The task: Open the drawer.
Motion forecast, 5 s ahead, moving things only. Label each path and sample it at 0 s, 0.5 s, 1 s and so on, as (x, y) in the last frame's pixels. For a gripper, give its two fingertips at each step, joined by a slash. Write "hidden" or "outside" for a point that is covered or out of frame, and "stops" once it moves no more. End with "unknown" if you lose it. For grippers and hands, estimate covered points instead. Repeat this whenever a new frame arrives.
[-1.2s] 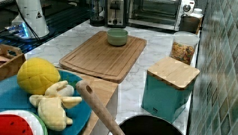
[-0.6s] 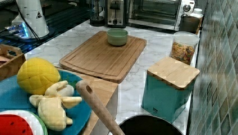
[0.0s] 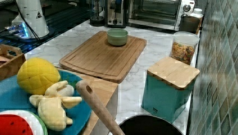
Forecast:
robot gripper: outside outside (84, 47)/(100, 41) (79, 56)/(95, 51) (75, 65)/(90, 61) (71, 72)/(86, 69) (69, 73)/(86, 71) (67, 74)/(85, 72) (67, 75)/(86, 73) (68, 75)/(87, 73) (79, 67)/(96, 65)

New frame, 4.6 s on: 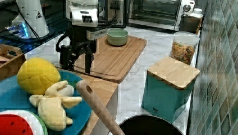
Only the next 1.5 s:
robot gripper: (68, 75)/(88, 73) (81, 65)/(98, 63) (94, 55)/(108, 54) (104, 47)/(116, 46)

